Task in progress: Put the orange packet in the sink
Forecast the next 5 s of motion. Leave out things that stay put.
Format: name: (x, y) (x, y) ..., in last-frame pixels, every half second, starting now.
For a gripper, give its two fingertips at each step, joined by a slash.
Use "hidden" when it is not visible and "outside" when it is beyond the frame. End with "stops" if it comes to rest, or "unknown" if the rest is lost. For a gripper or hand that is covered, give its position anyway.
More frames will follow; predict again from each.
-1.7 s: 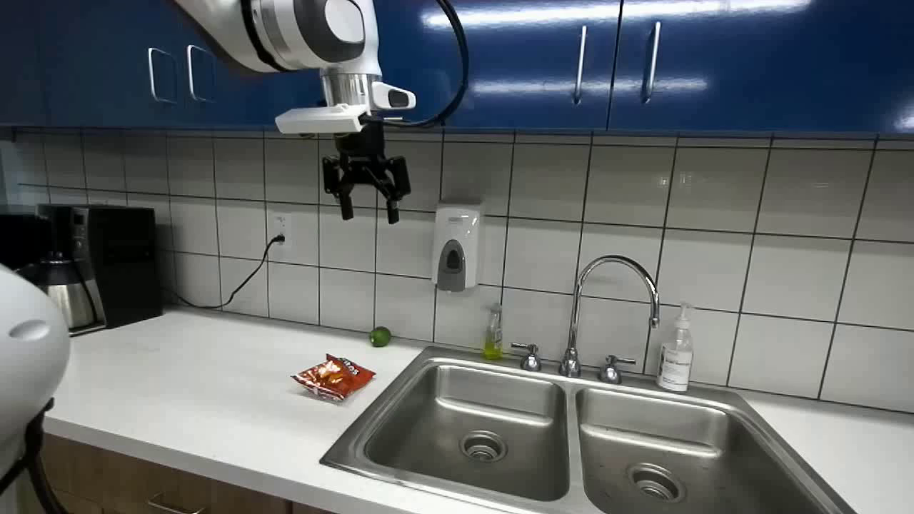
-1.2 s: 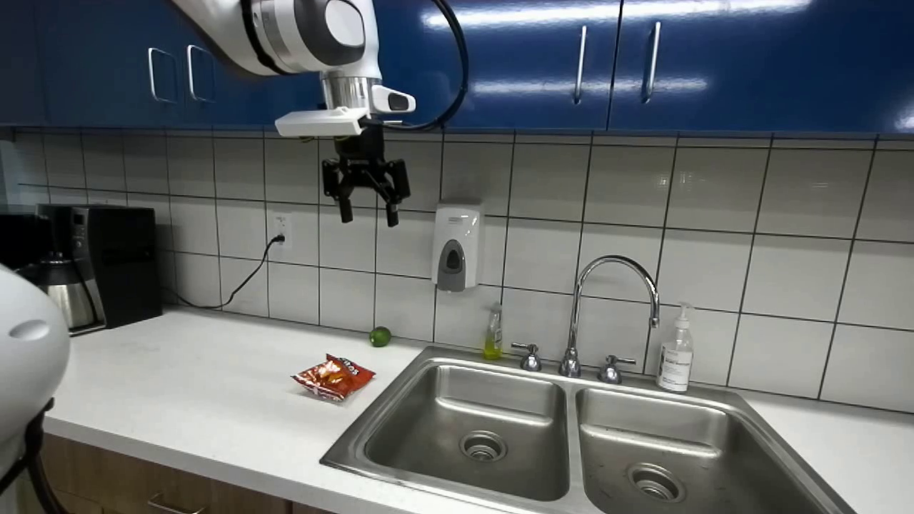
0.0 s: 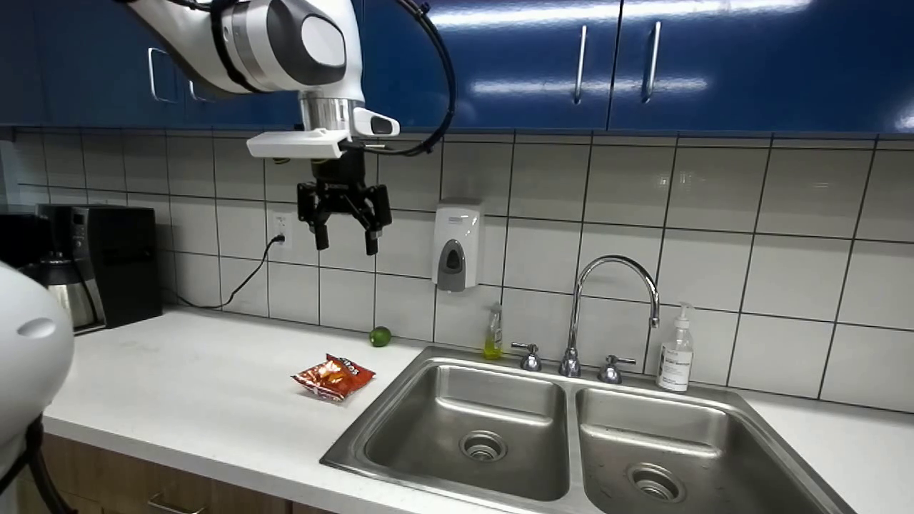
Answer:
gripper: (373, 253)/(325, 250) (342, 270)/(291, 268) (330, 290)/(279, 289) (333, 319)/(285, 318) (337, 335)/(291, 334) (335, 341)/(293, 340) (341, 351)/(301, 351) (348, 360)/(310, 359) (356, 363)/(318, 362) (358, 369)/(328, 368) (350, 370)/(342, 370)

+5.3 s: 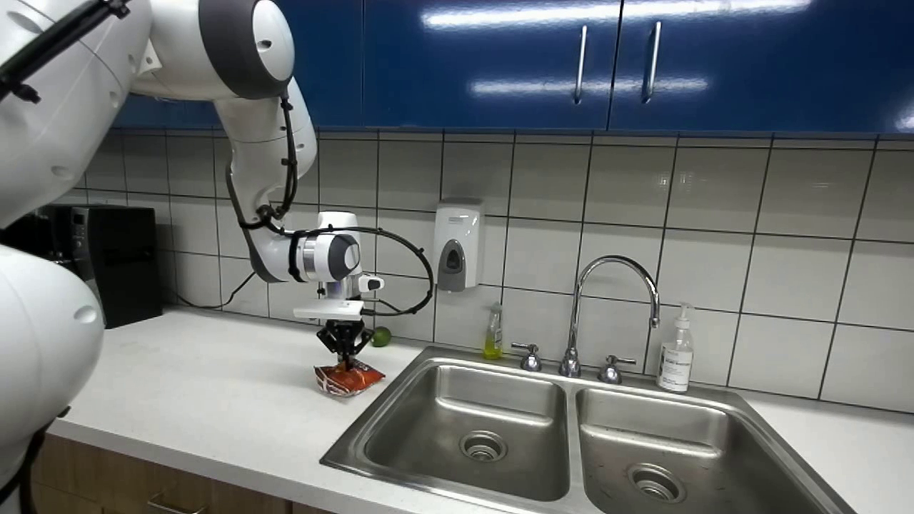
orange chip packet: (348, 377) (351, 364) (369, 360) (396, 361) (423, 361) (454, 372) (471, 390) (471, 410) (474, 432) (476, 451) (478, 465)
gripper: (348, 369)/(348, 369) (351, 359)/(350, 359) (358, 342)/(357, 342) (388, 346)/(387, 346) (423, 350)/(423, 350) (455, 360)/(455, 360) (471, 378)/(471, 378) (471, 399)/(471, 399) (473, 419)/(473, 418) (477, 447)/(476, 447) (478, 468)/(475, 467)

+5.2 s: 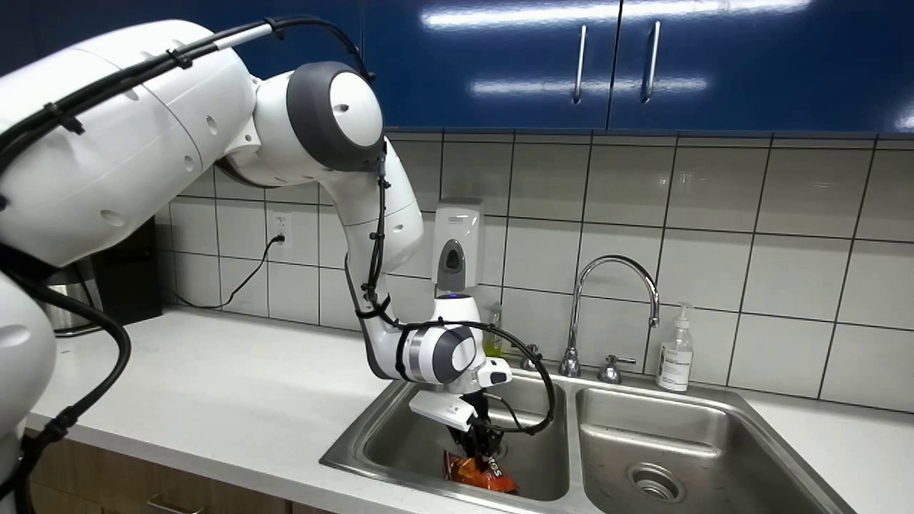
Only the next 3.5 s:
gripper: (484, 469)/(473, 465) (499, 447)/(468, 437) (499, 411)/(465, 401) (492, 389)/(458, 381) (477, 375)/(440, 370) (467, 369)/(427, 363) (451, 371)/(409, 363) (441, 367)/(397, 359)

